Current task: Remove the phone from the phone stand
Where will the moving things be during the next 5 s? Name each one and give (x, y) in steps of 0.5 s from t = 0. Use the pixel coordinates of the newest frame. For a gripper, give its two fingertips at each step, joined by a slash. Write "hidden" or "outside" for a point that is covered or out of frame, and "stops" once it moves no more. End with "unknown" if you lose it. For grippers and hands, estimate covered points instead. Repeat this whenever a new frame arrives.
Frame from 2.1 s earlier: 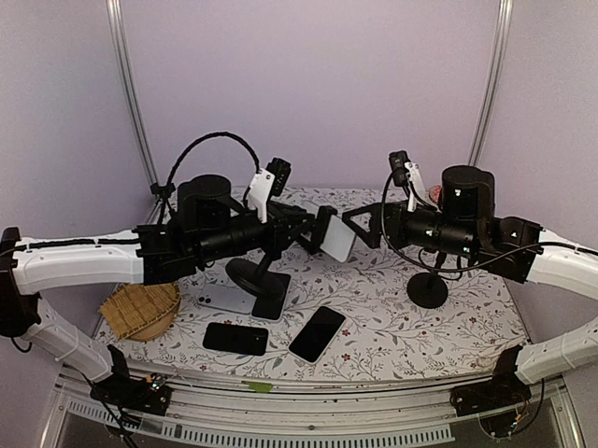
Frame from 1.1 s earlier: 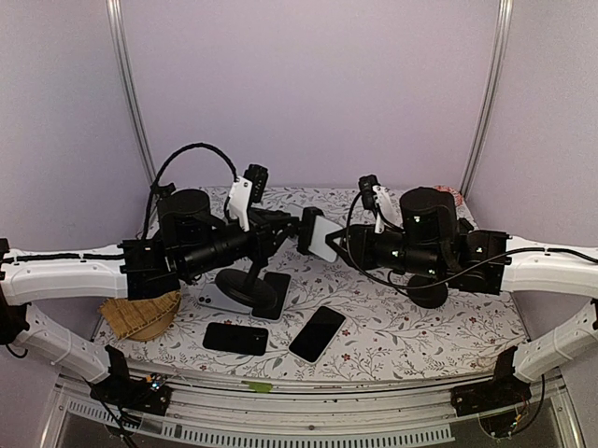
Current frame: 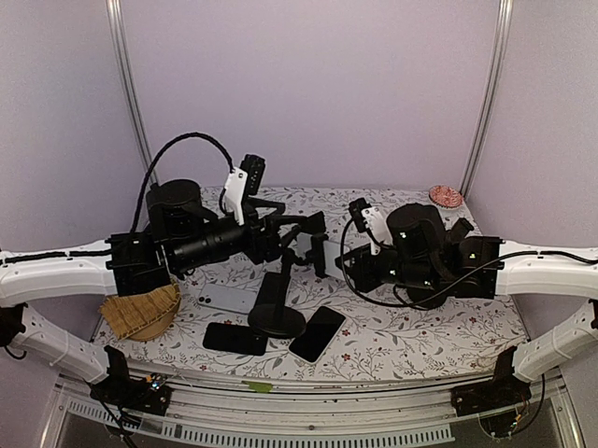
silver phone: (327, 256) (341, 245) (348, 244) (353, 244) (355, 243) (359, 240) (356, 241) (348, 244) (345, 252) (351, 261) (350, 266)
black round-base phone stand with upright clamp: (286, 287) (296, 278) (303, 279) (309, 278) (310, 276) (311, 271) (310, 273) (305, 273) (298, 280) (288, 281) (321, 247)
robot's left gripper: (286, 209)/(306, 222) (317, 219)/(335, 230) (327, 231)/(341, 239) (333, 233)/(342, 237) (333, 228)/(342, 232) (333, 223)/(342, 226) (330, 226)/(339, 229) (322, 228)/(332, 231) (317, 236)/(325, 239) (309, 238)/(317, 242) (305, 223)/(305, 223)
robot's right gripper: (339, 260)/(341, 259) (350, 247)/(352, 246) (355, 248)/(357, 247) (357, 250)/(359, 248) (359, 248)/(362, 247) (367, 247)/(369, 246) (365, 250)/(367, 249) (363, 254)/(365, 253) (358, 263)/(360, 262) (364, 271)/(366, 270) (366, 275)/(367, 274)

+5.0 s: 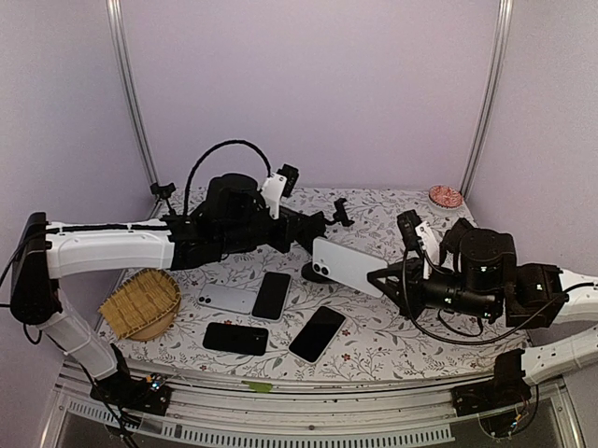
silver phone: (349, 267) (371, 269) (385, 282) (399, 296) (411, 307) (416, 310) (407, 309) (392, 311) stops
black round-base phone stand with upright clamp: (323, 245) (336, 250) stops
robot's left gripper: (306, 220)/(306, 220) (308, 215)/(312, 217) (291, 244)/(314, 261) (275, 270)/(302, 293) (270, 269)/(295, 291) (261, 267)/(282, 289) (259, 268)/(280, 290) (257, 269)/(278, 290) stops
robot's right gripper: (370, 275)/(371, 274) (392, 277)/(393, 276) (391, 288)/(393, 287) (397, 305)/(399, 305) (422, 317)/(424, 318) (421, 315)/(422, 317) (407, 314)/(411, 320) (409, 320)/(415, 332) (399, 283)/(421, 305) (406, 230)/(434, 240) (461, 142)/(494, 158)

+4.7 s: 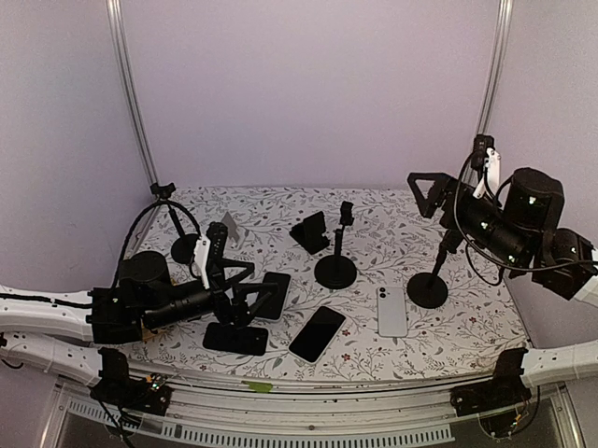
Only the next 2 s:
black round-base phone stand with tilted holder: (437, 267) (437, 267) (437, 267) (444, 276) (446, 279)
robot's right gripper: (411, 177)/(442, 188) (485, 157)/(514, 175) (473, 218)/(503, 229) (455, 235)/(482, 236) (453, 231)/(480, 230)

